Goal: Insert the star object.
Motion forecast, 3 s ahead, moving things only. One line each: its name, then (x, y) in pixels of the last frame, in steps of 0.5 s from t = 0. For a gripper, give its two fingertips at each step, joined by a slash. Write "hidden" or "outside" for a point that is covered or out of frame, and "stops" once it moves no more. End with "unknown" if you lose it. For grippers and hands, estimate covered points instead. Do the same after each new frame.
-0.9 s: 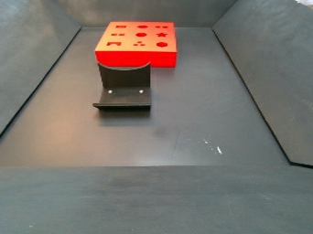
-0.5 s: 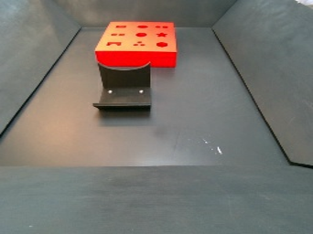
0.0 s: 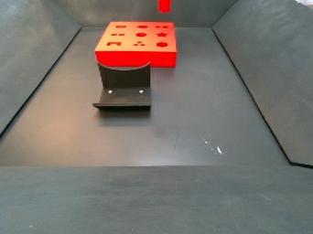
red star peg: (165, 0) (159, 6) (158, 13) (161, 16) (163, 17) (161, 18) (163, 23)
robot gripper: outside (164, 4)/(152, 1) (166, 8)/(154, 5) (168, 10)/(156, 7) (170, 11)/(159, 8) (169, 13)/(157, 10) (171, 17)/(159, 14)

